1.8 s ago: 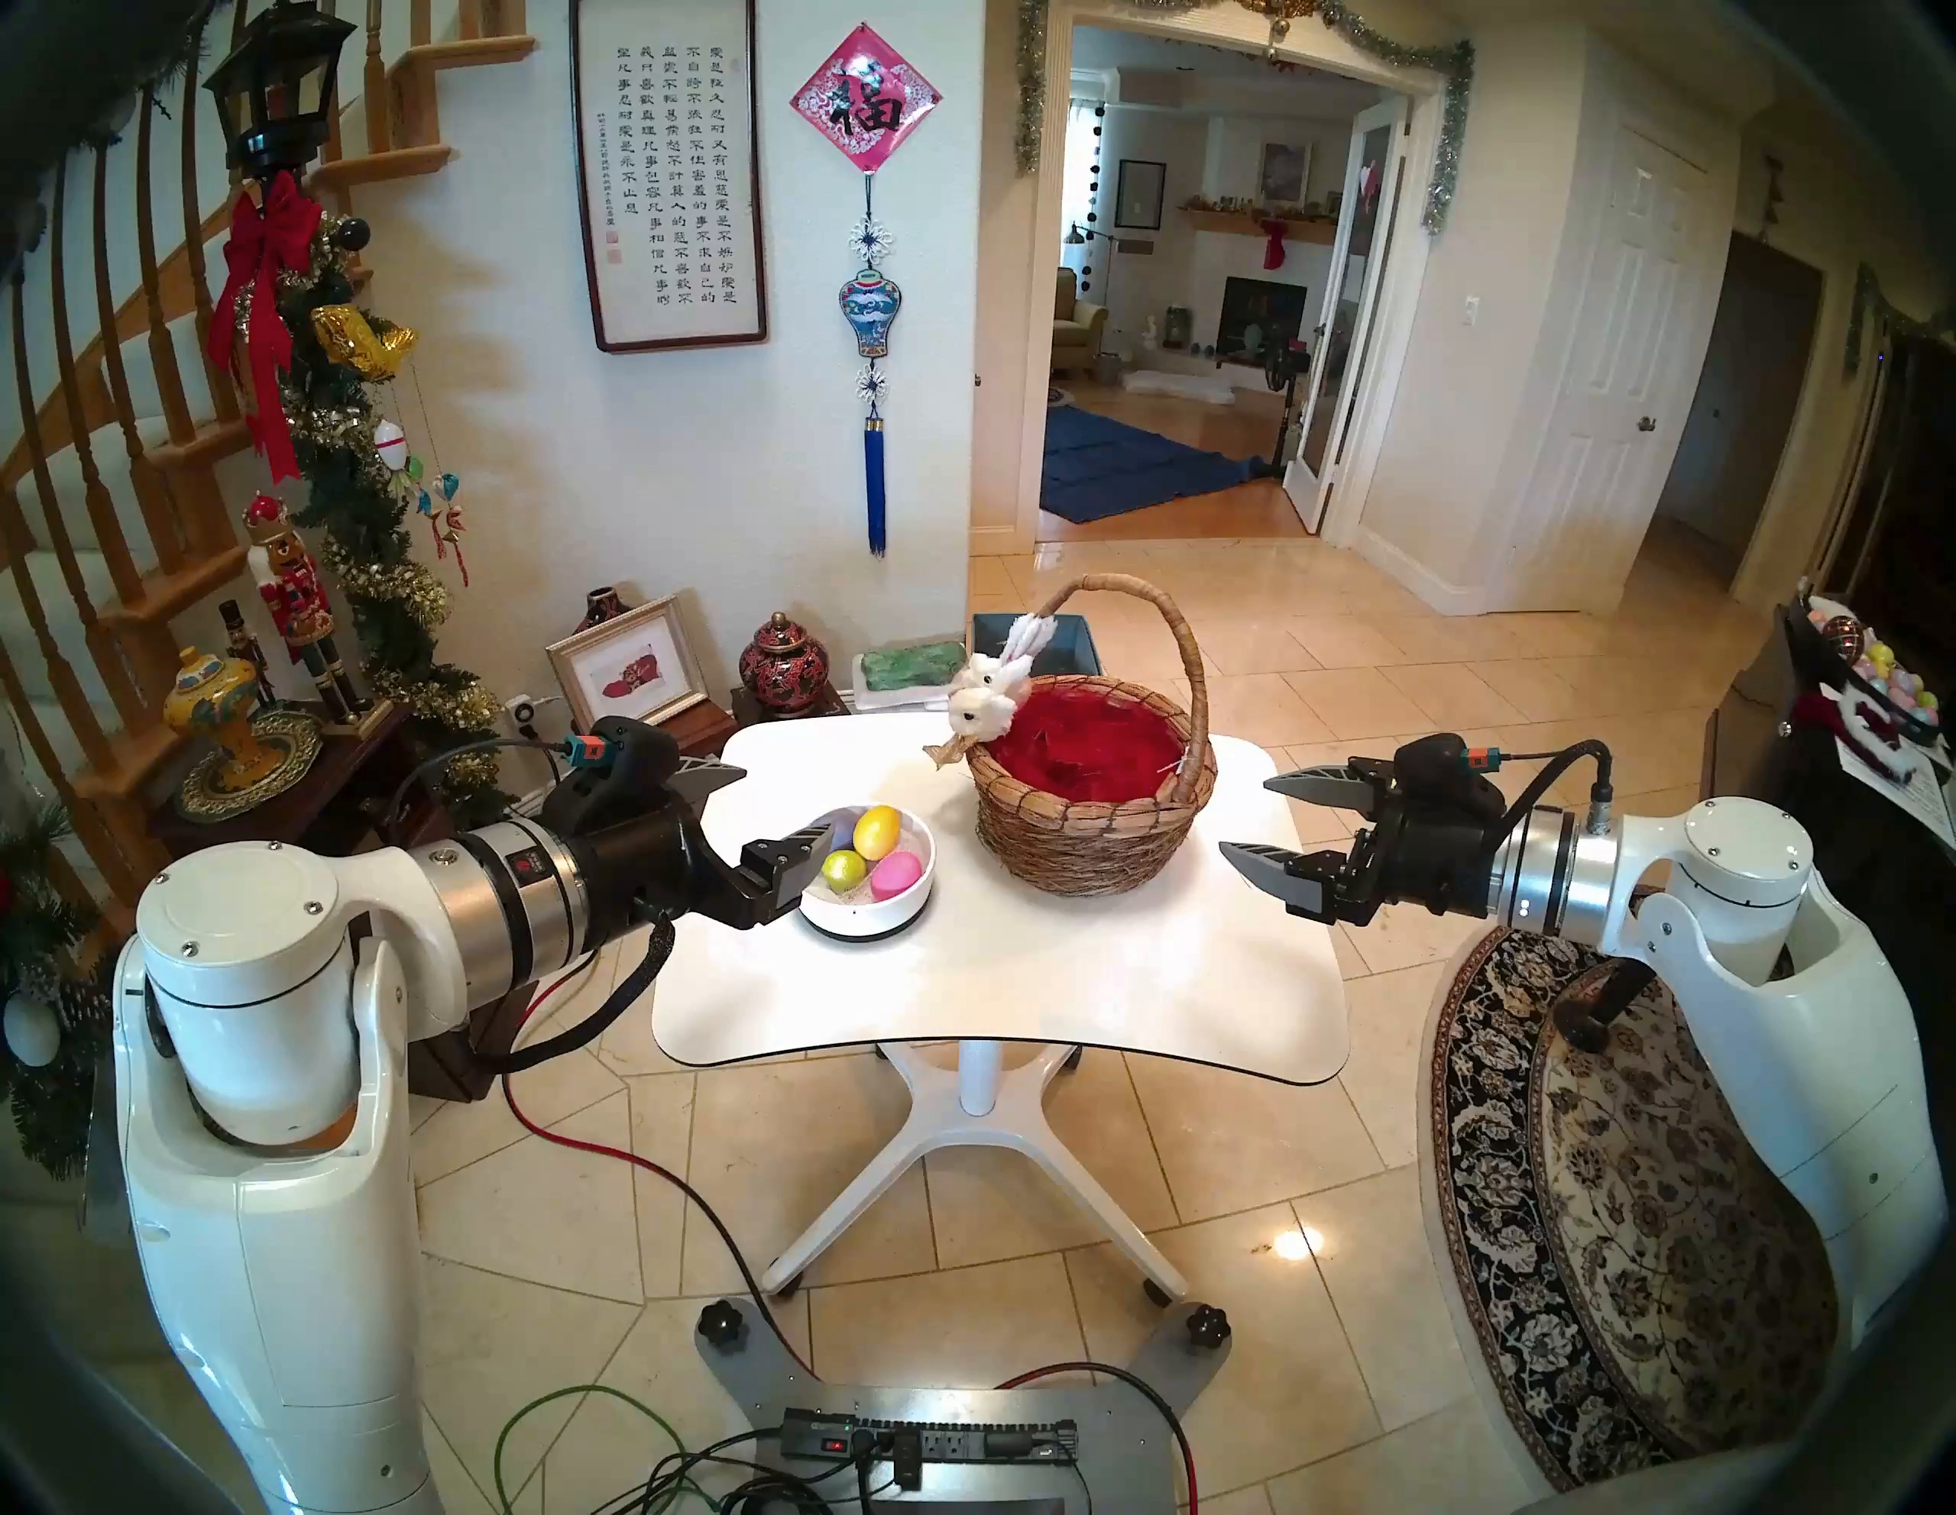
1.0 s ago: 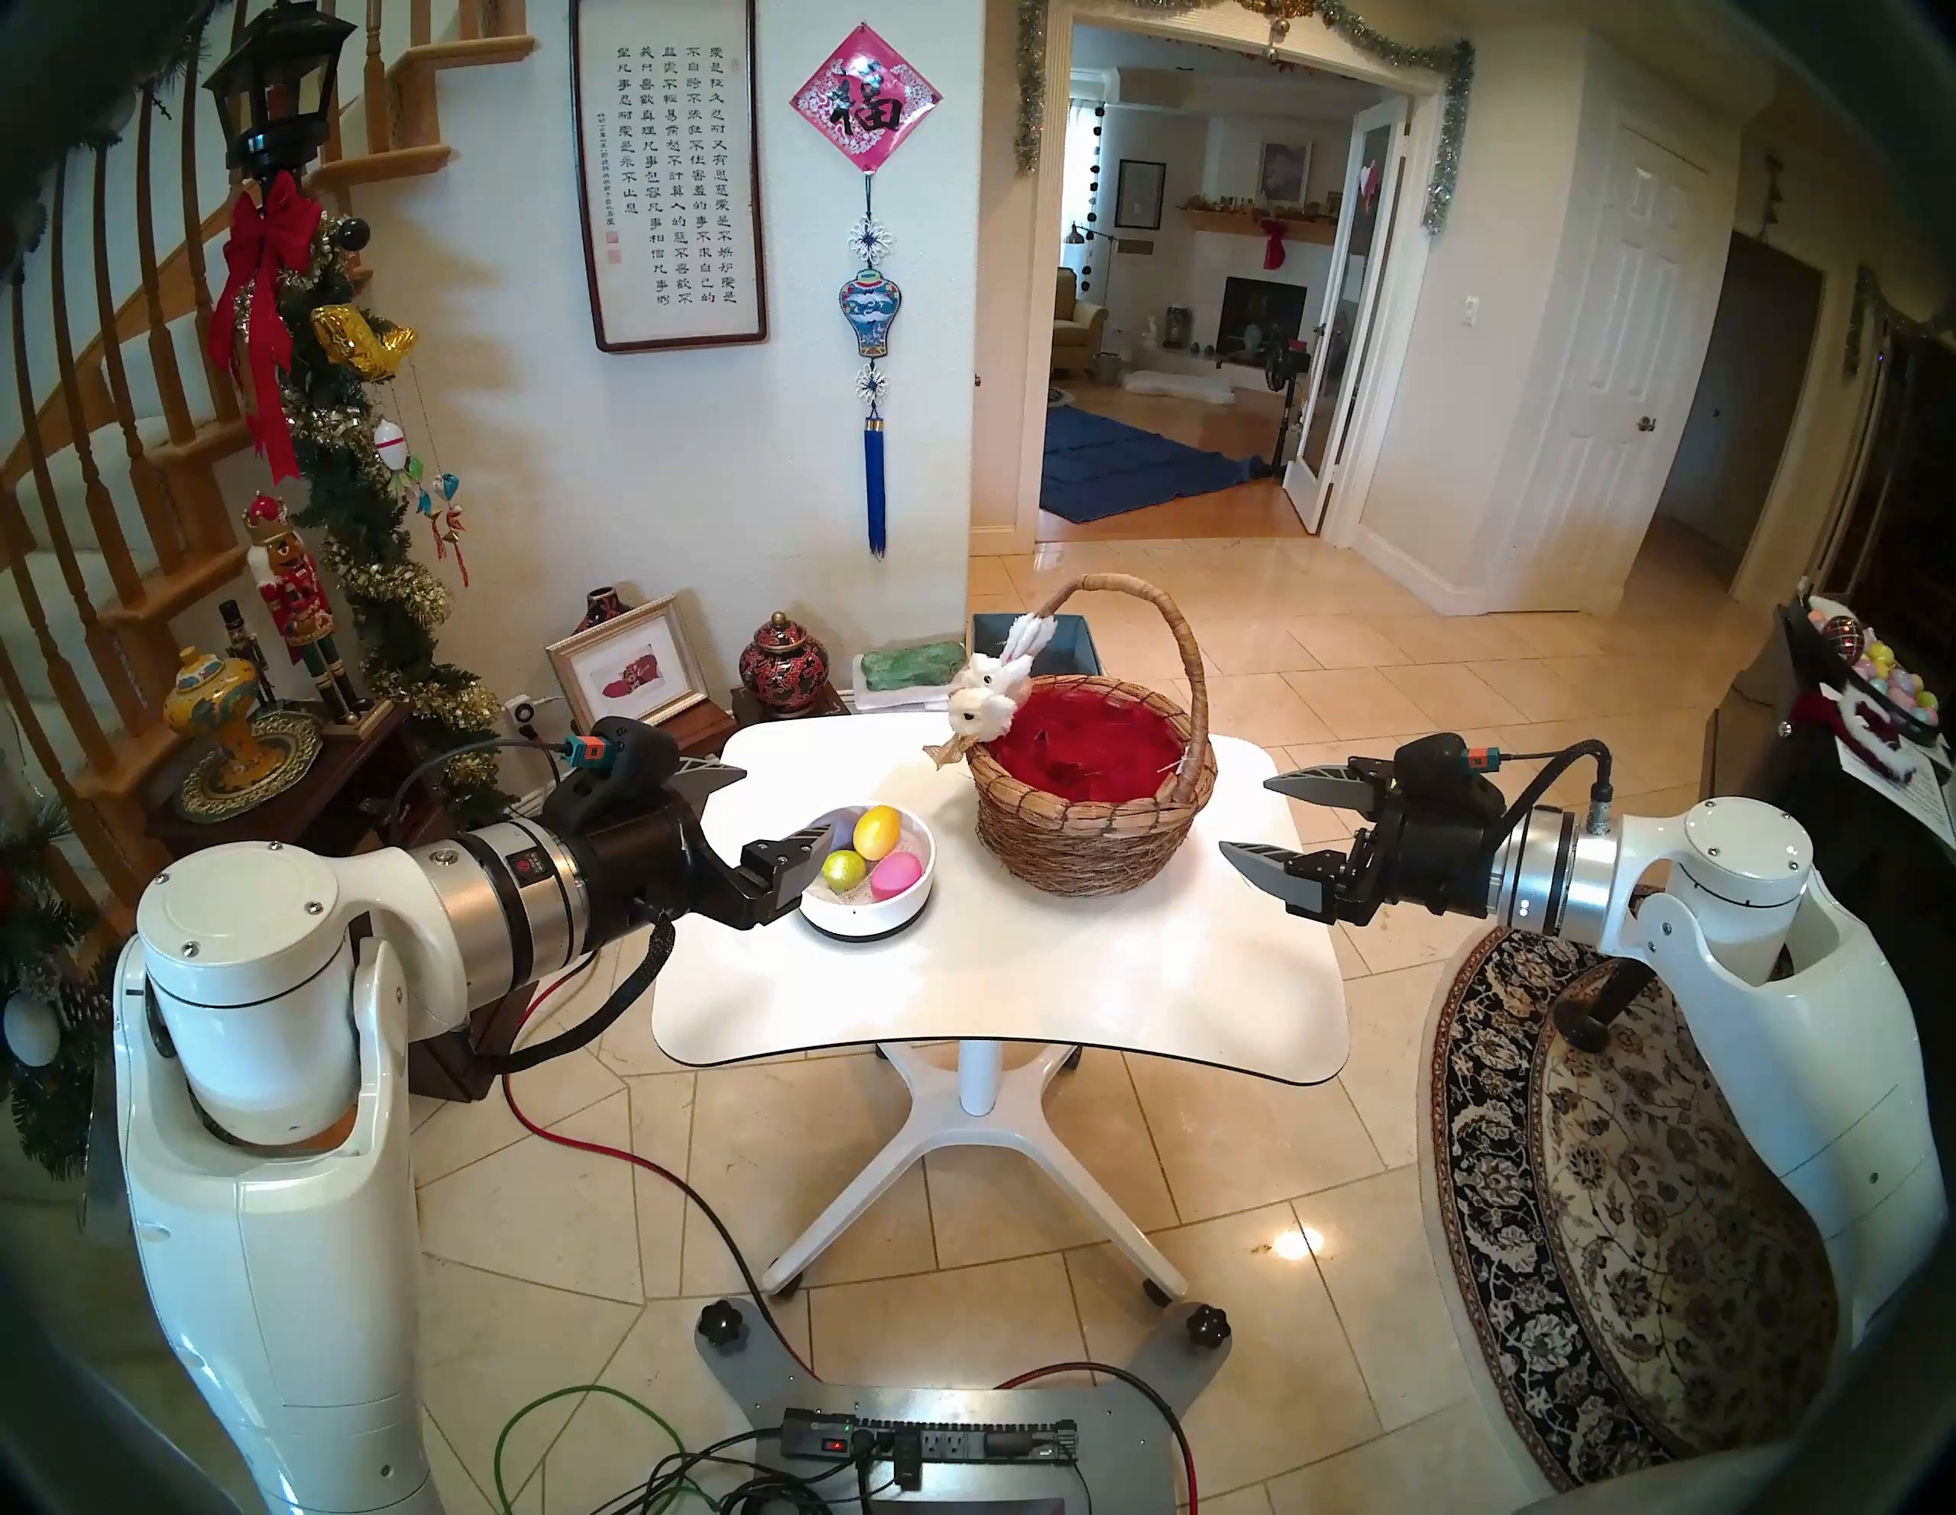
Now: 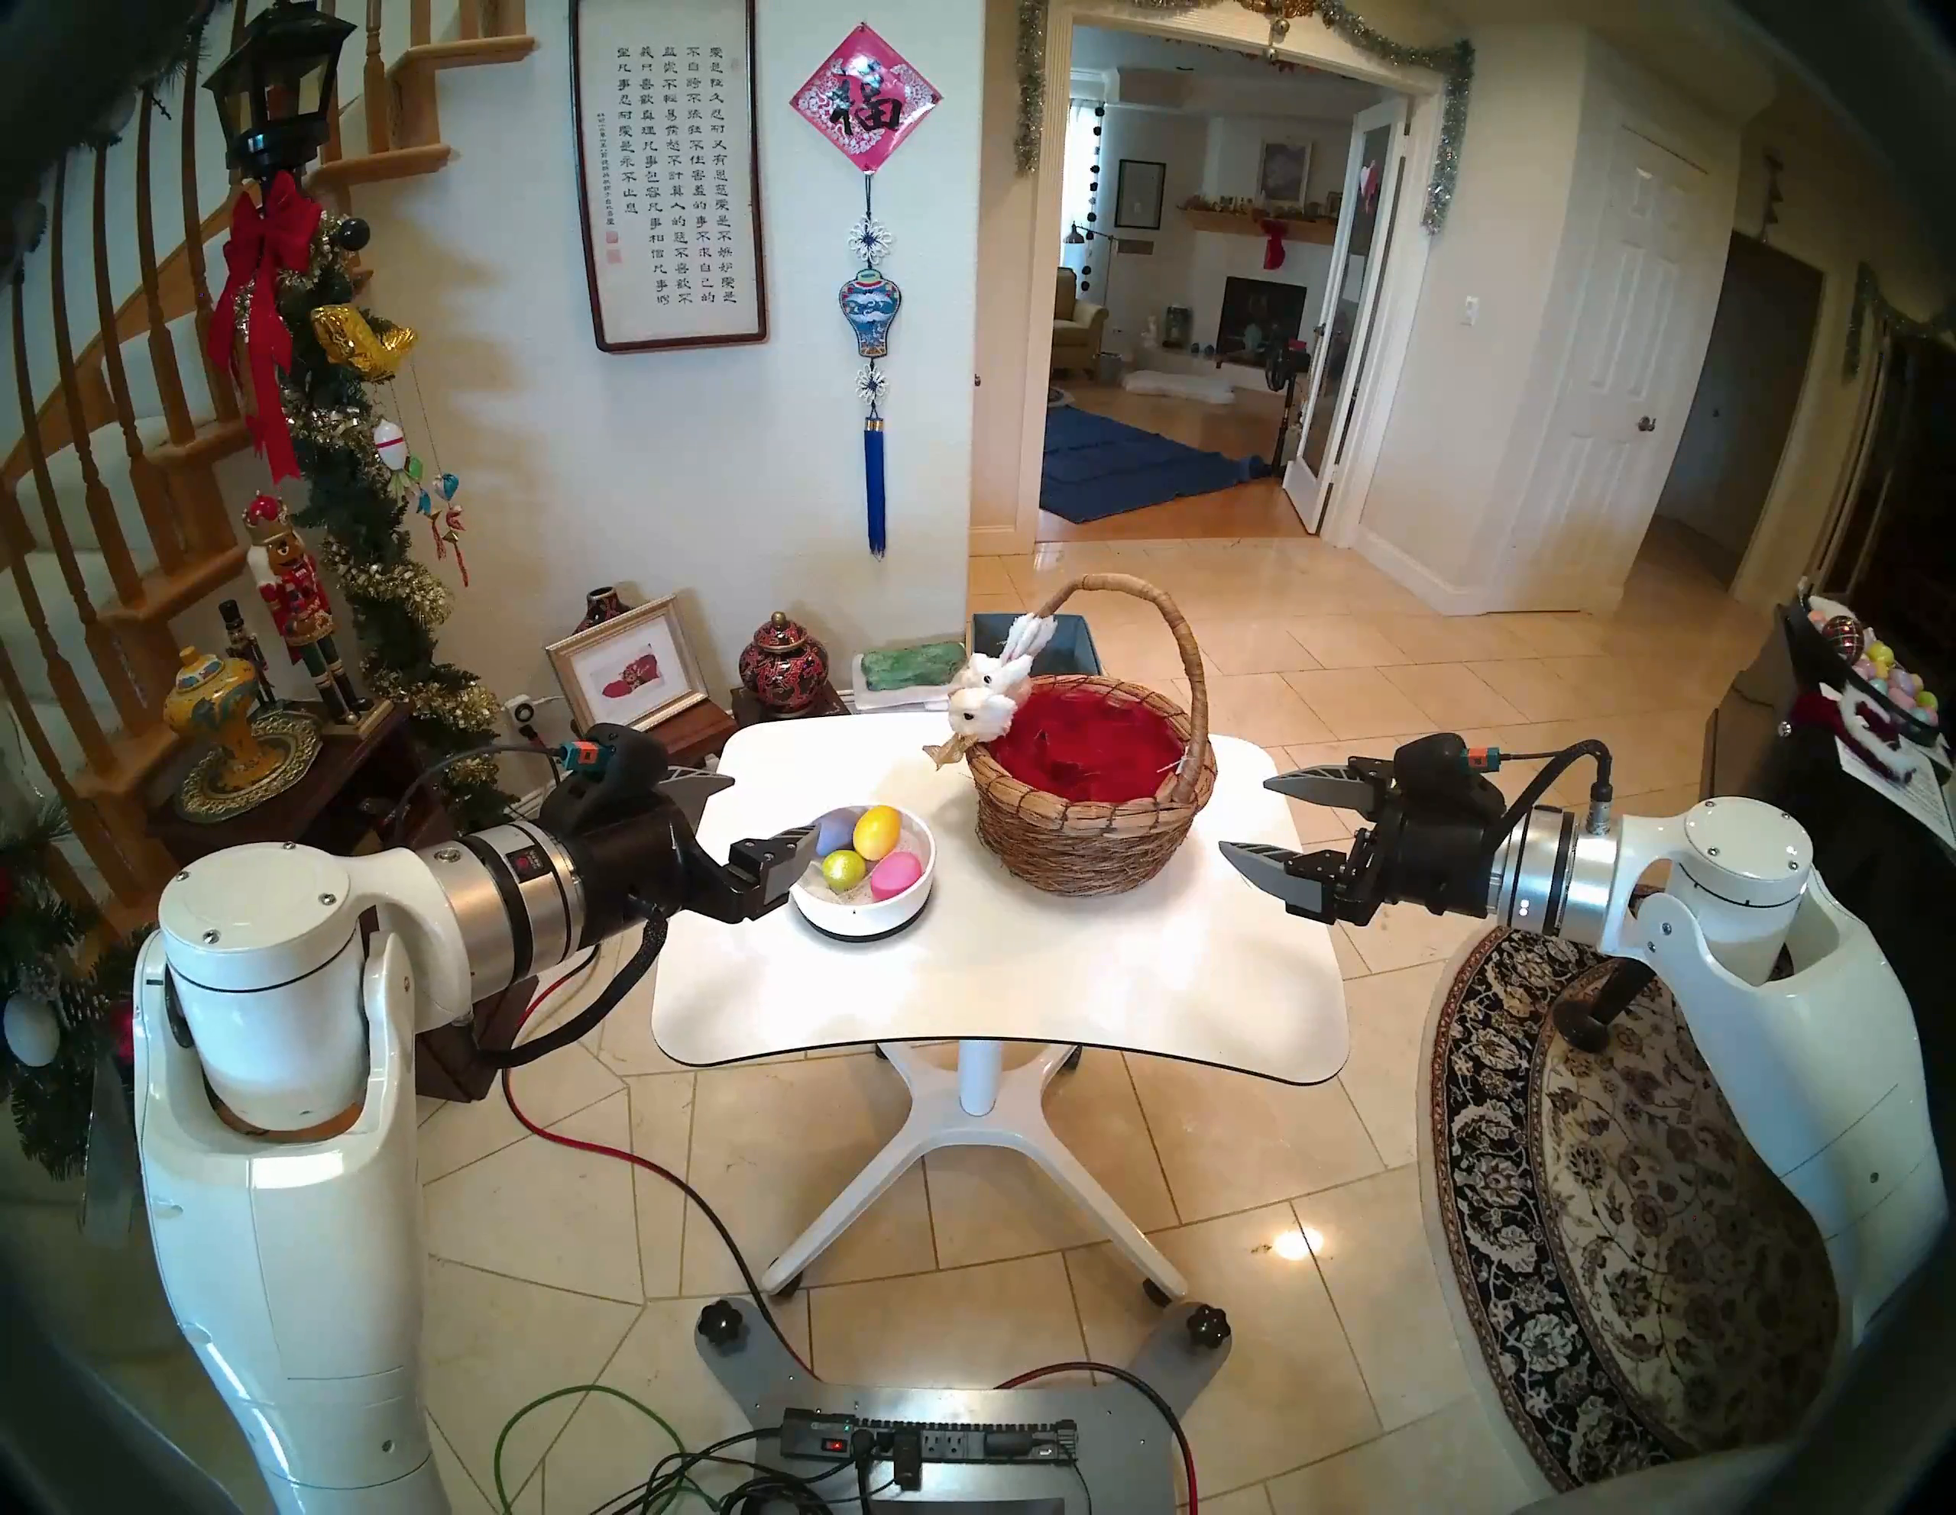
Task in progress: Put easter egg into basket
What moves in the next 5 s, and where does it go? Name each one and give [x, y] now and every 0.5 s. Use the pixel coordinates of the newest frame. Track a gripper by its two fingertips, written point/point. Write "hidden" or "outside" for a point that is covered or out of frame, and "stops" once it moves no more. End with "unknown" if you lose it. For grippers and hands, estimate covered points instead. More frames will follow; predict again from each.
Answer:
robot's left gripper: [691, 792]/[777, 841] [693, 766]/[776, 814] [706, 764]/[786, 812] [690, 734]/[771, 775] [717, 734]/[793, 783] [742, 761]/[810, 819] [758, 782]/[823, 840] [775, 786]/[838, 842] [784, 794]/[846, 848] stops

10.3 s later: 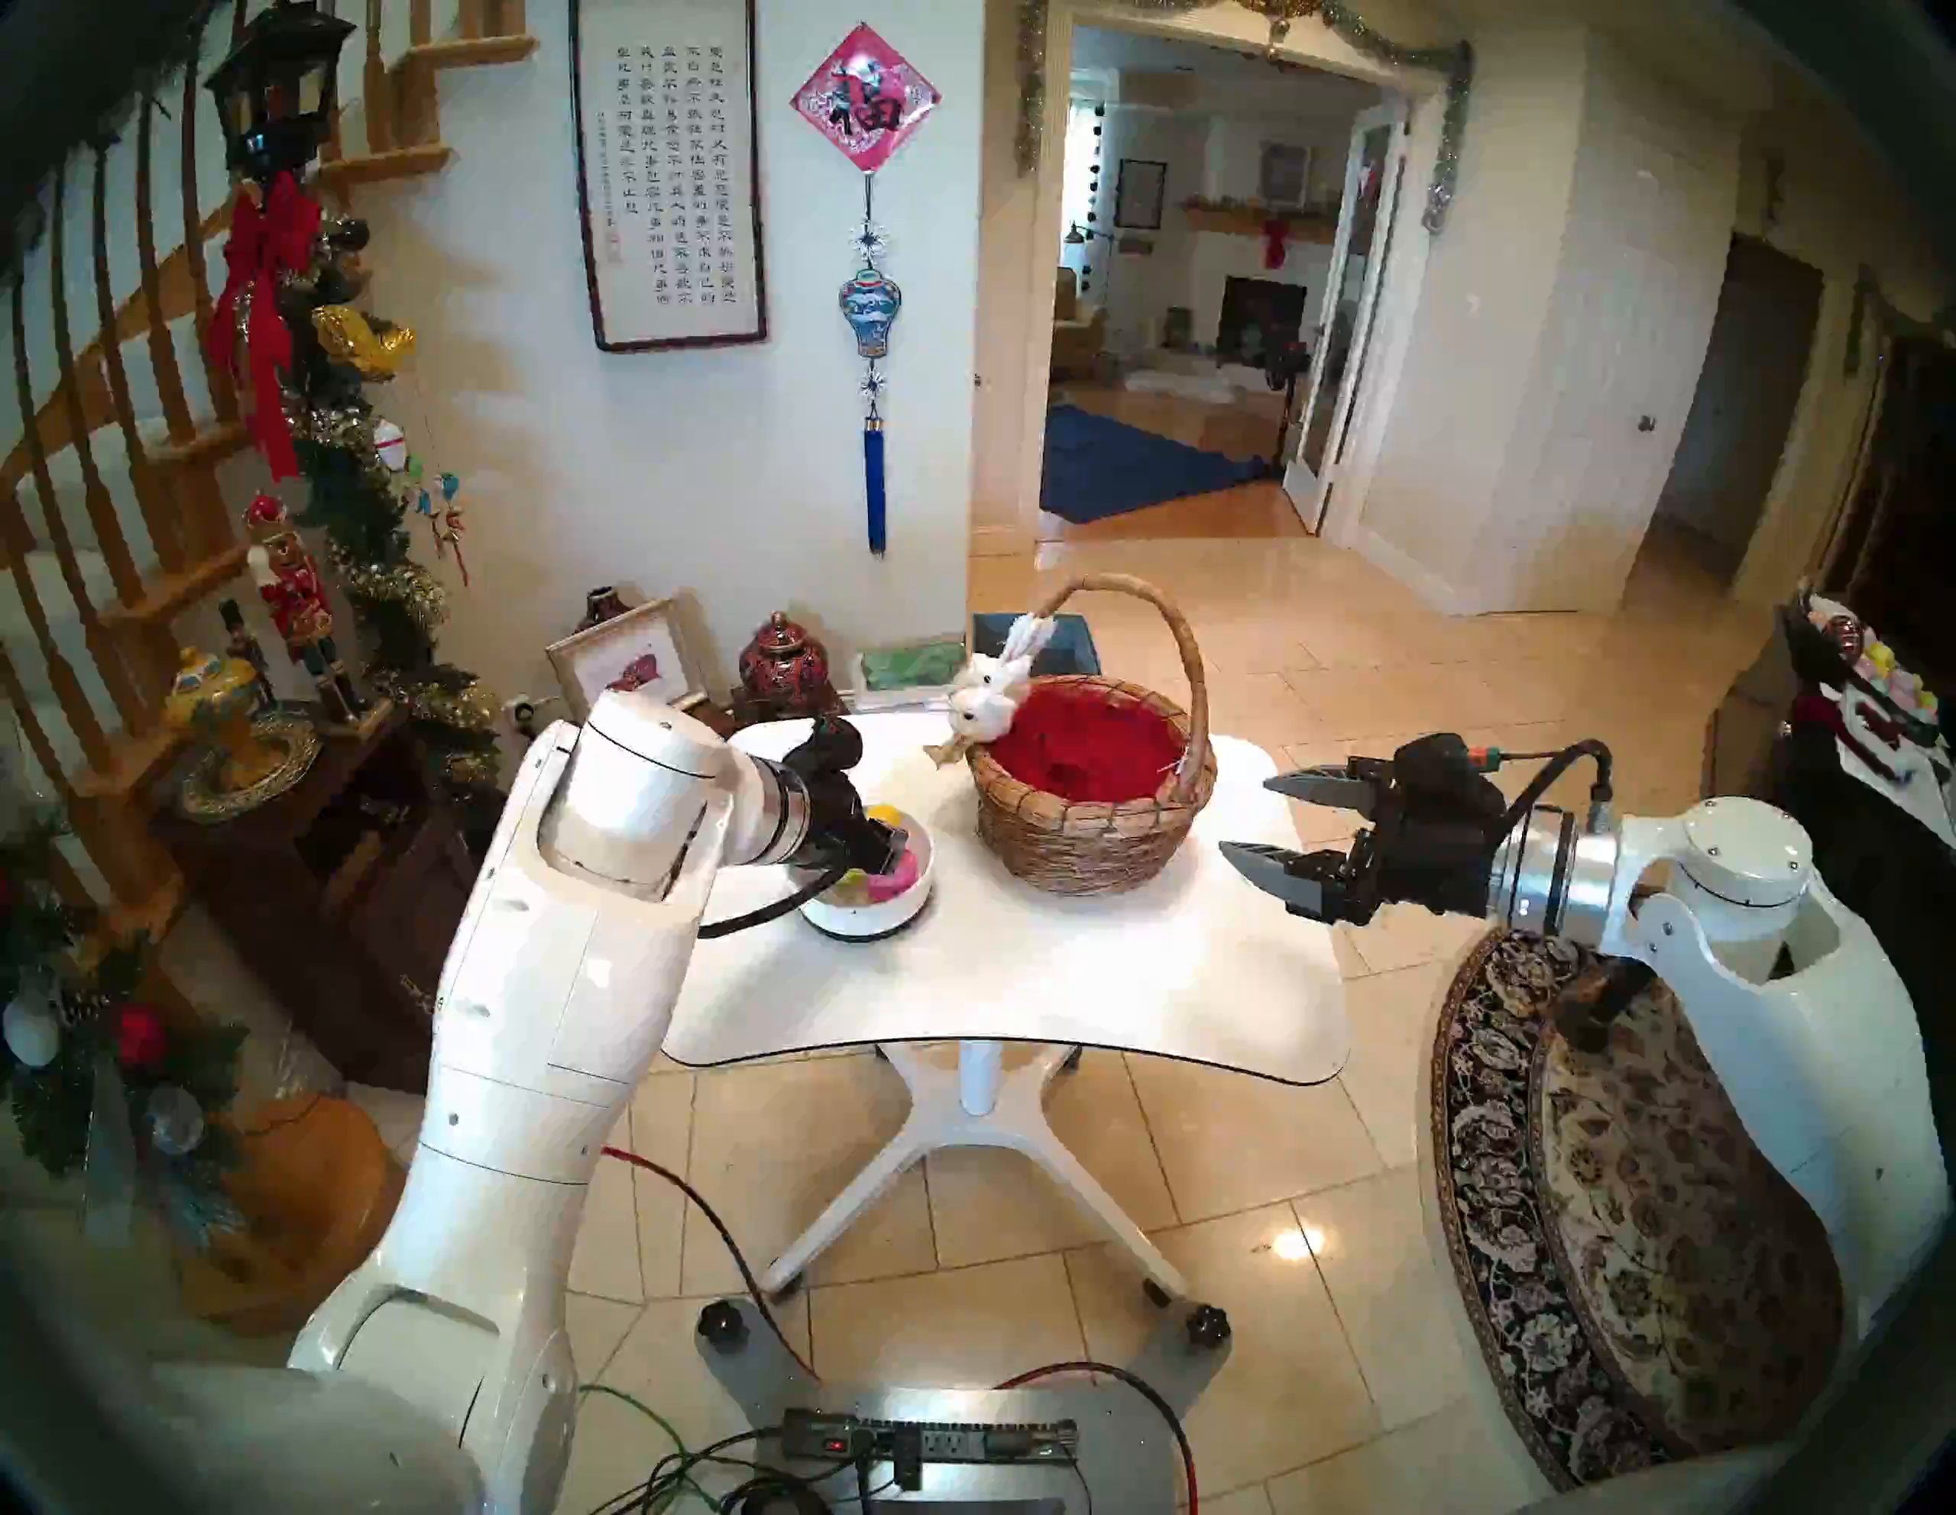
yellow egg: [877, 831] [877, 831] [880, 828] [883, 828] [883, 828] [883, 794] [905, 765] [949, 756] [996, 756] [1039, 752] [1057, 750]
robot's left gripper: [832, 804]/[883, 835] [833, 805]/[884, 836] [835, 806]/[884, 835] [843, 811]/[879, 833] [847, 815]/[866, 826] [850, 787]/[862, 794] [863, 755]/[875, 763] [904, 755]/[916, 764] [959, 752]/[971, 762] [1000, 747]/[1011, 756] [1026, 732]/[1038, 741]

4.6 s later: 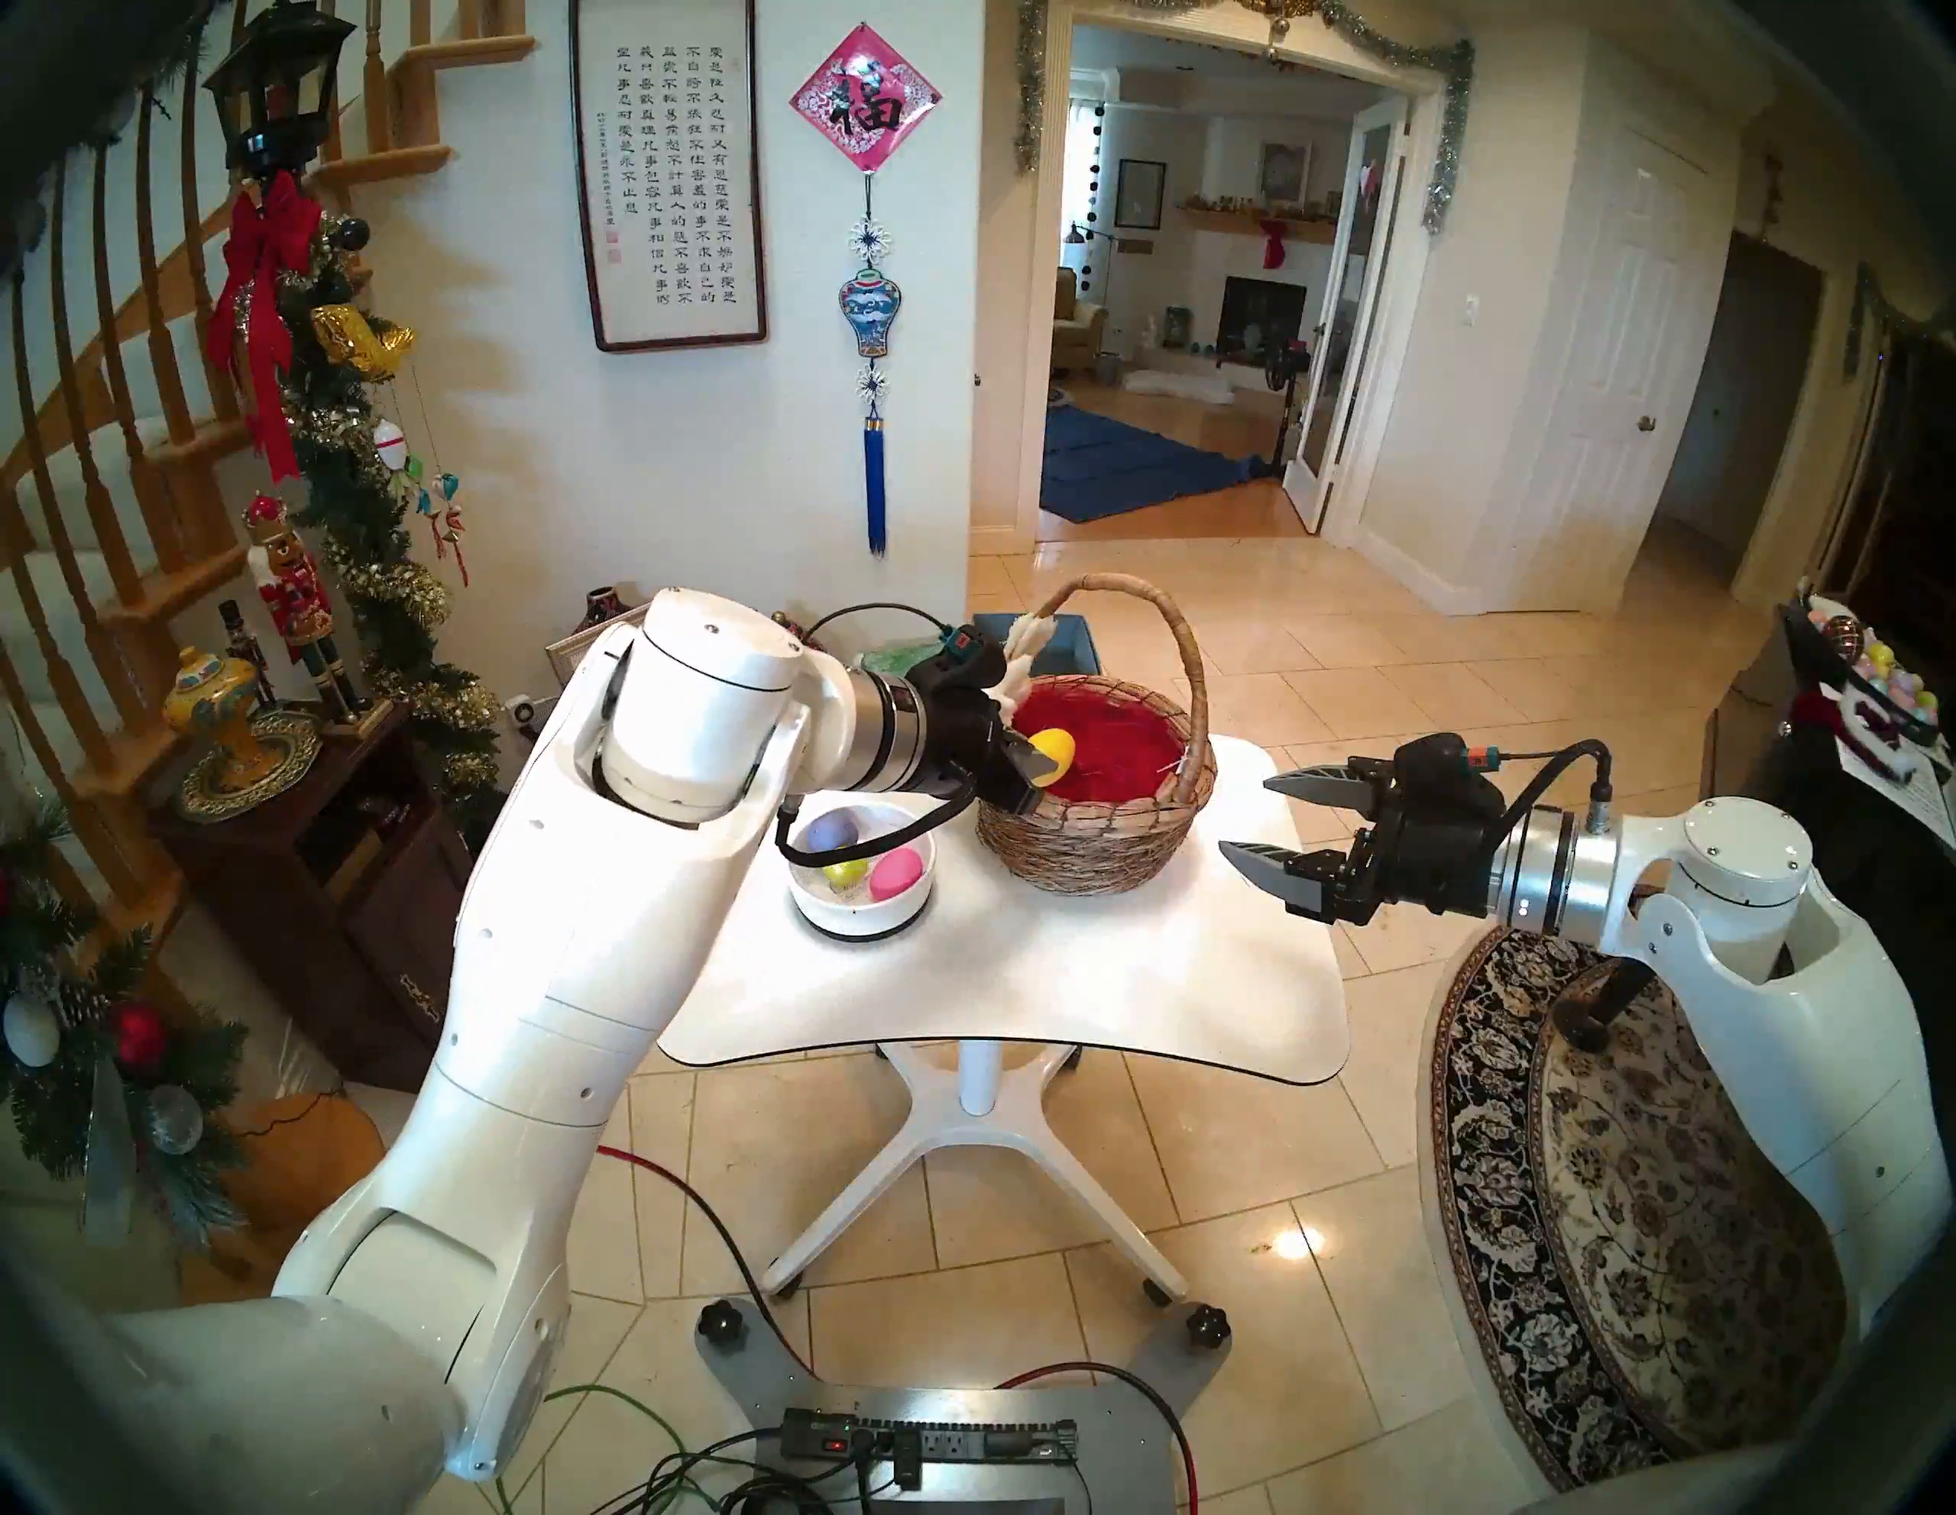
robot's left gripper: [1006, 742]/[1018, 751] [1030, 732]/[1041, 740] [1039, 733]/[1052, 740] [1032, 722]/[1048, 732] [1015, 707]/[1043, 725] [1010, 706]/[1046, 730] [1016, 723]/[1052, 748] [1009, 724]/[1055, 758] [989, 666]/[1061, 704] [895, 649]/[969, 680] [774, 700]/[848, 738]

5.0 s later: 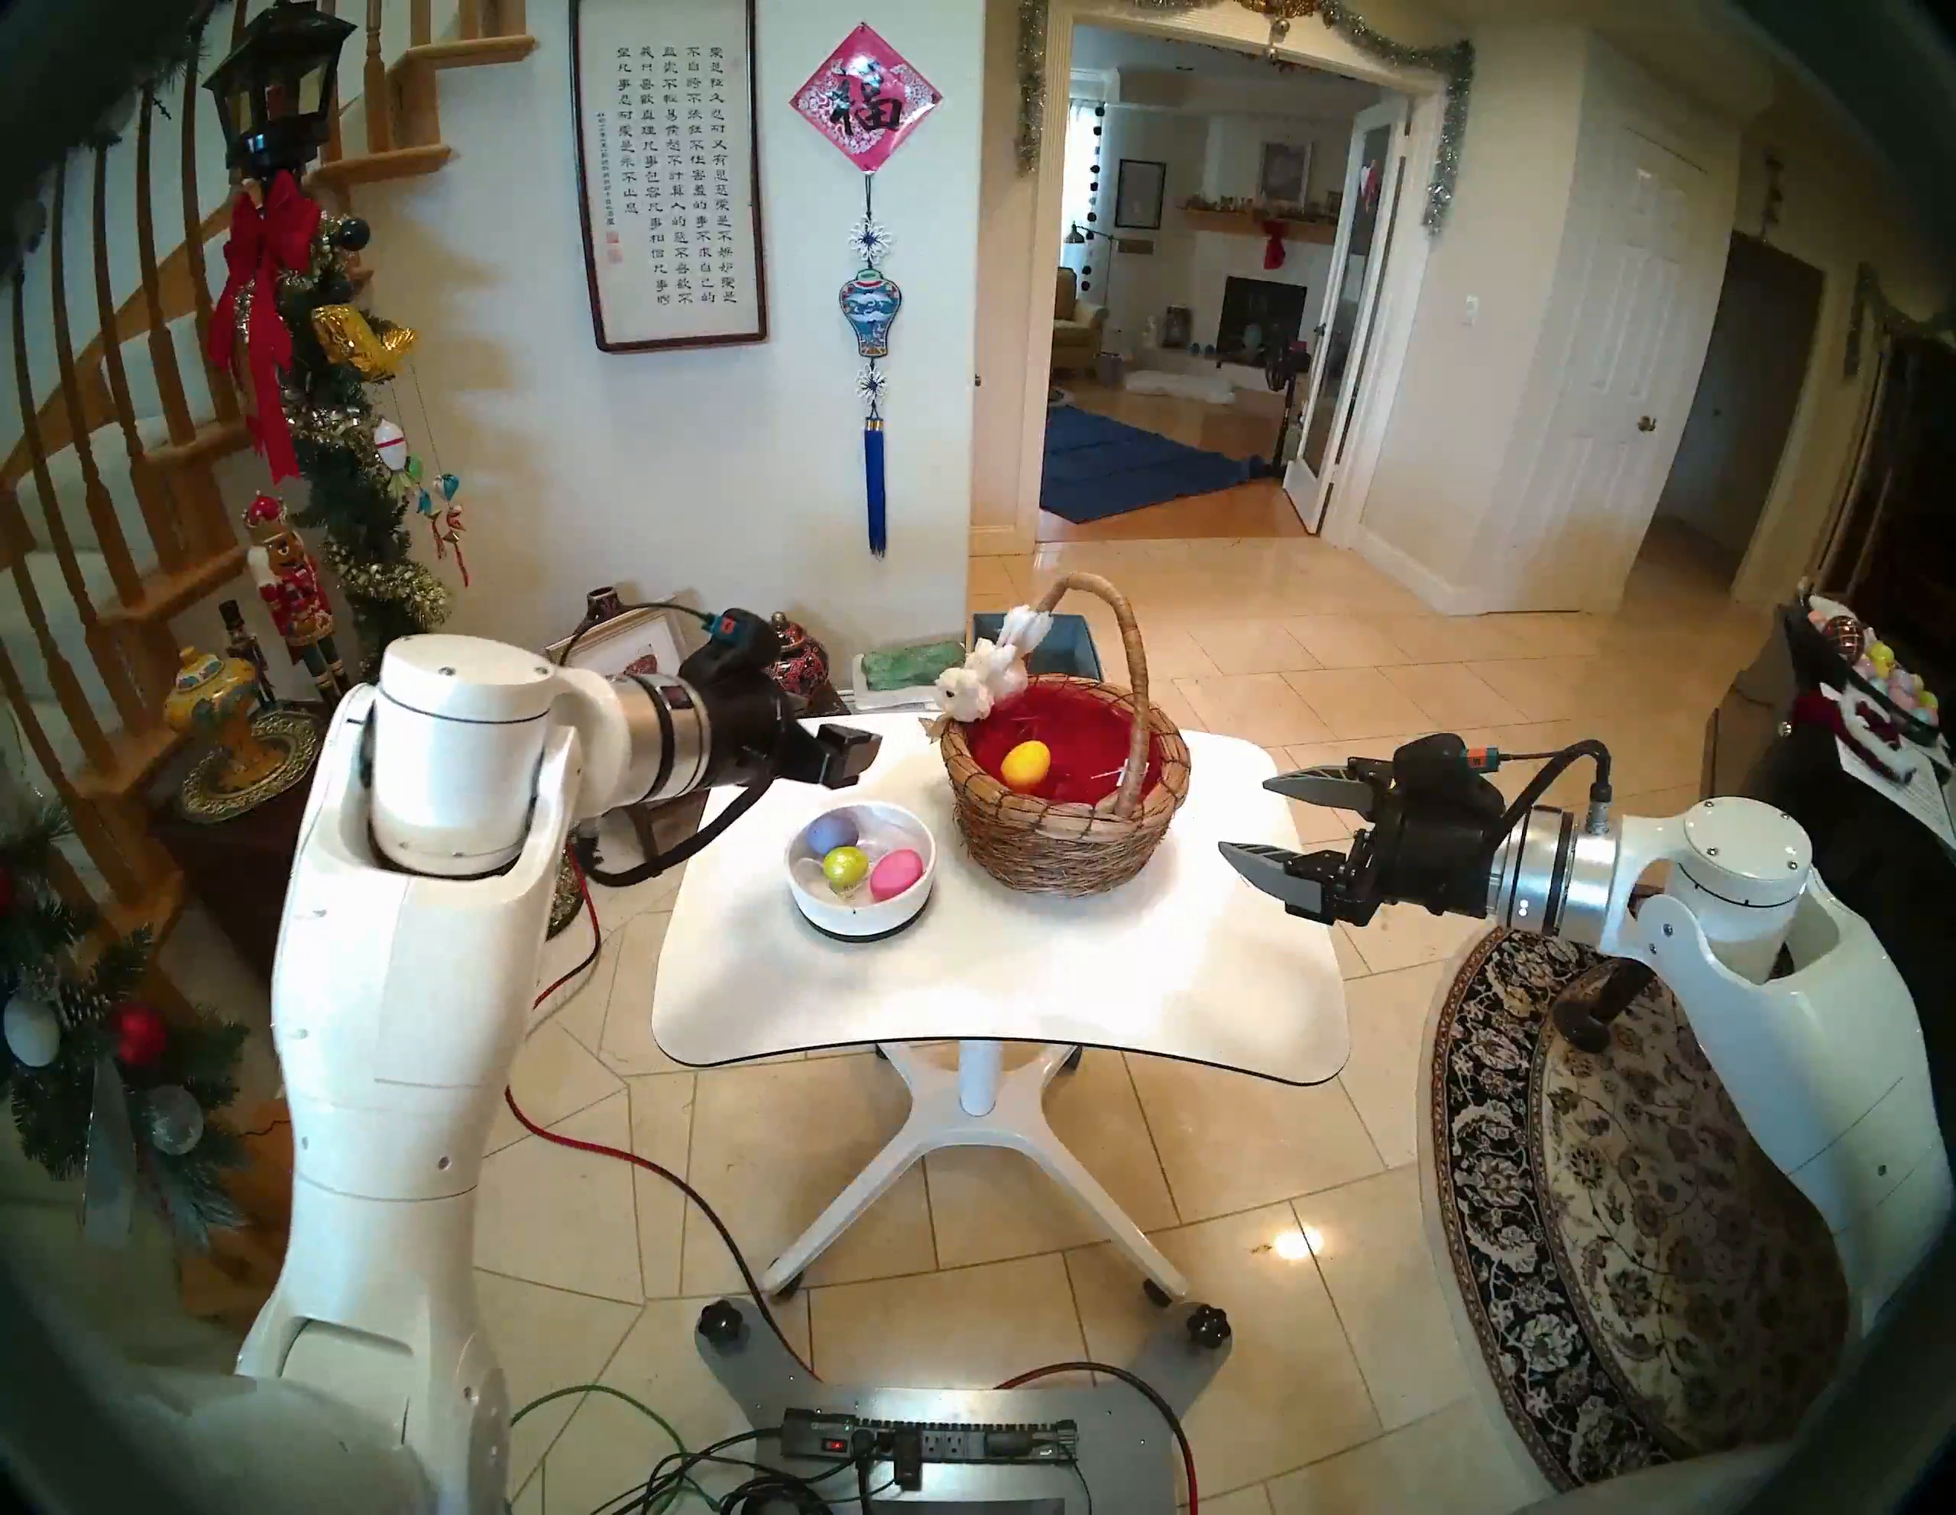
robot's left gripper: [774, 700]/[848, 738] [724, 758]/[797, 805] [738, 819]/[807, 871] [780, 862]/[847, 916] [788, 854]/[855, 901] [781, 836]/[850, 878] [780, 834]/[850, 875] [778, 837]/[847, 875] [775, 840]/[836, 873] stops

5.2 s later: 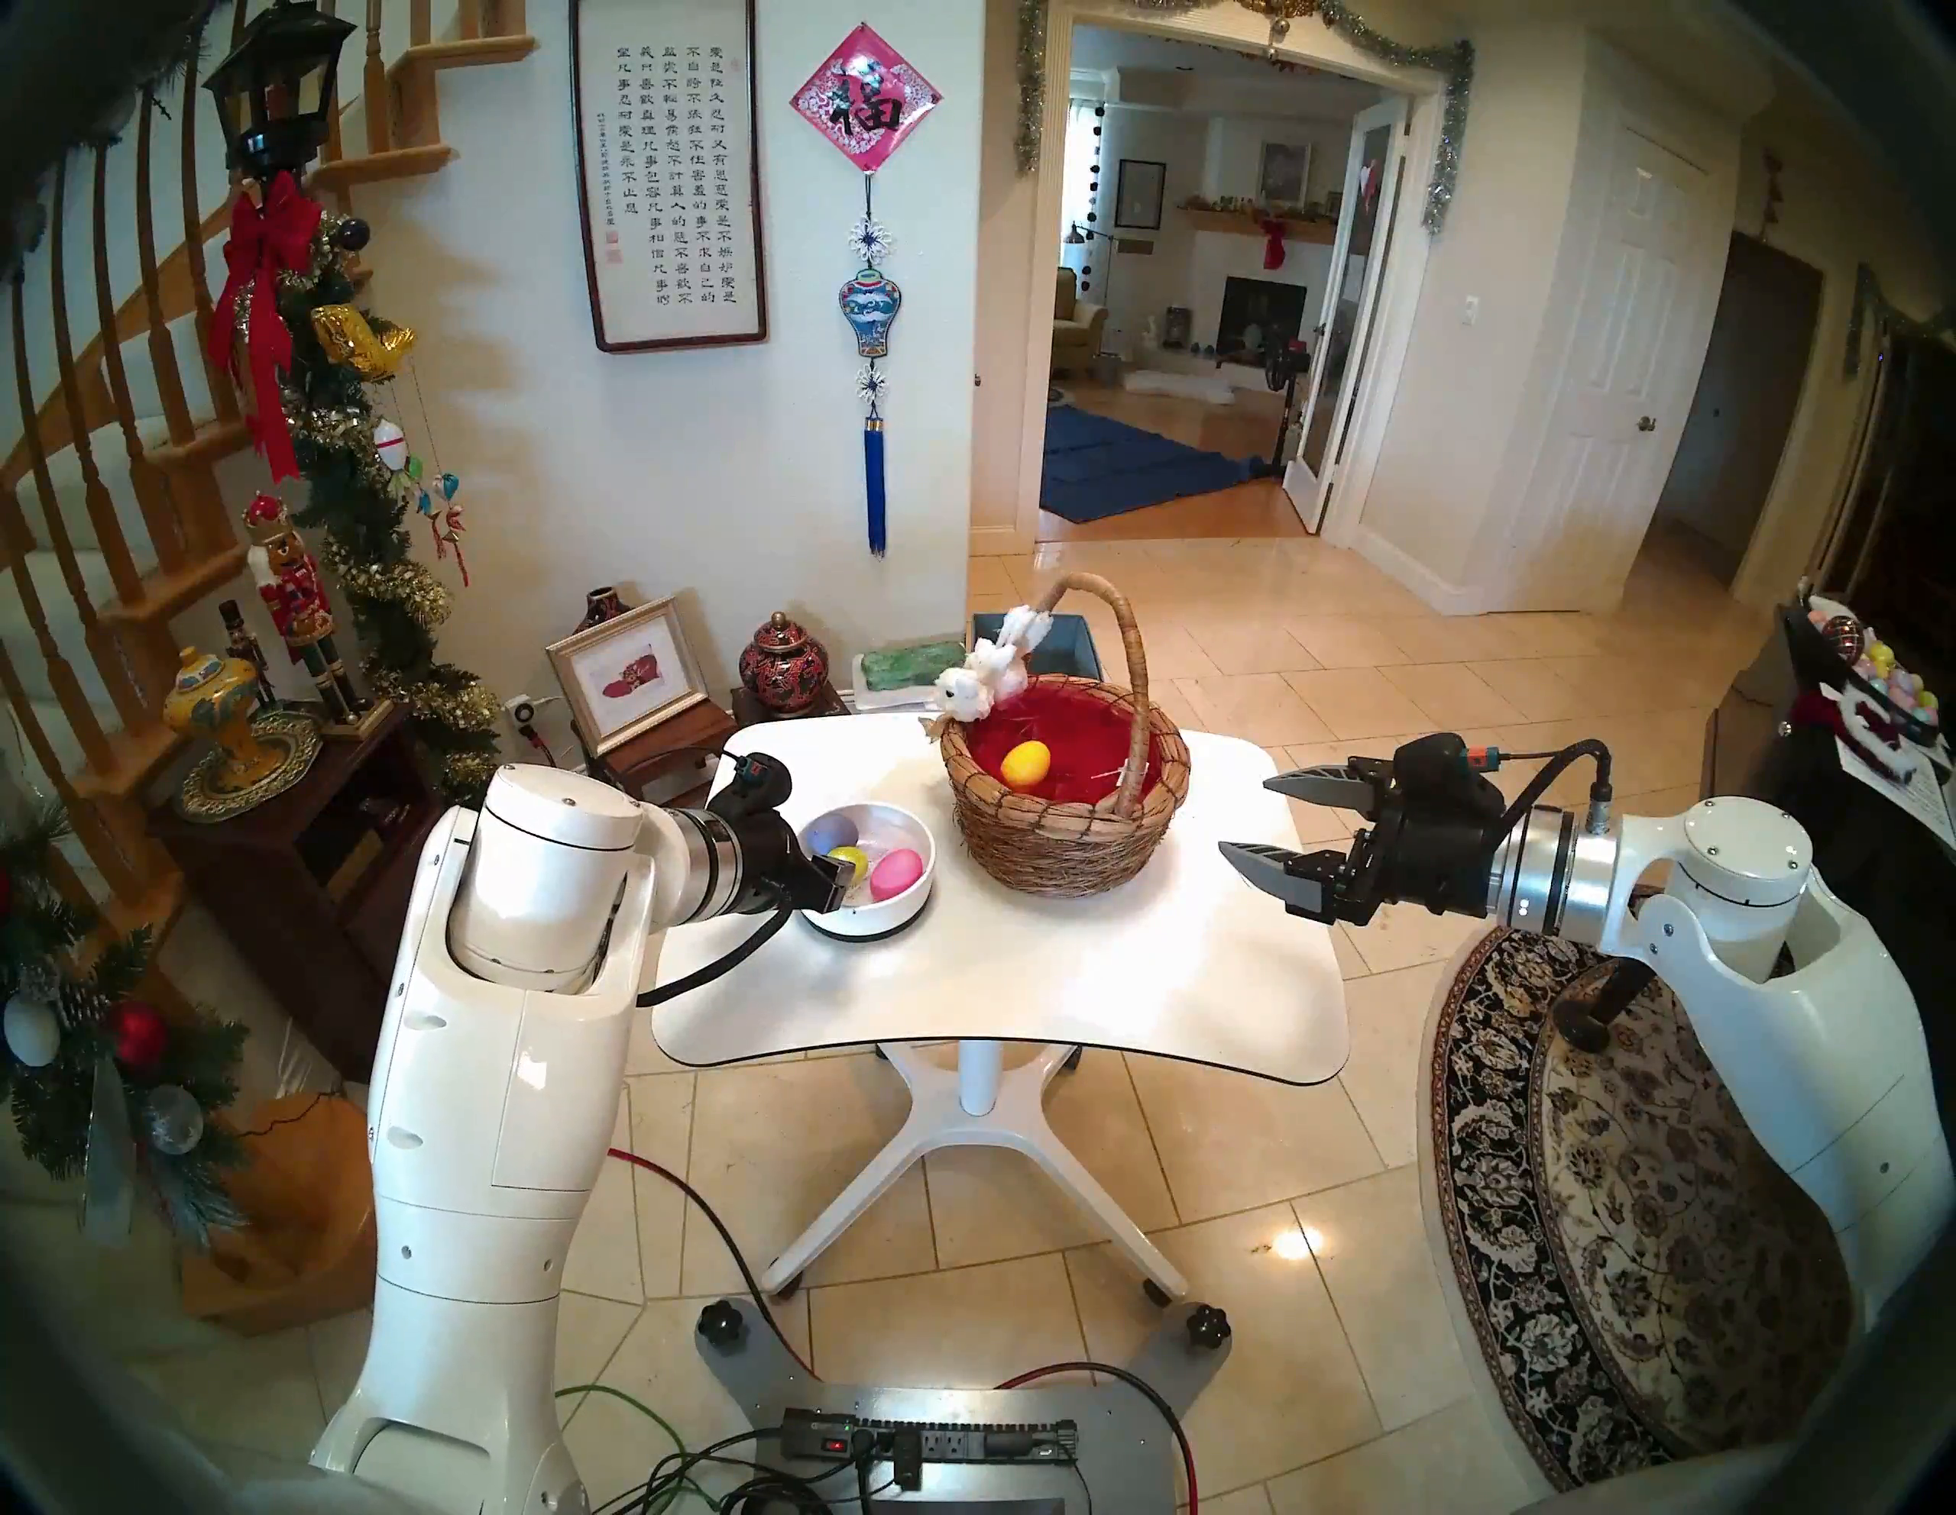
shiny green egg: [844, 867] [844, 867] [844, 867] [844, 867] [844, 867] [844, 867] [844, 867] [844, 865] [845, 863] [845, 848] [852, 818]
robot's left gripper: [765, 837]/[828, 868] [774, 850]/[837, 882] [781, 856]/[843, 891] [795, 859]/[845, 887] [799, 857]/[849, 886] [789, 847]/[840, 874] [792, 850]/[843, 877] [794, 854]/[845, 880] [799, 857]/[844, 880] [807, 850]/[839, 866] [801, 828]/[834, 843]

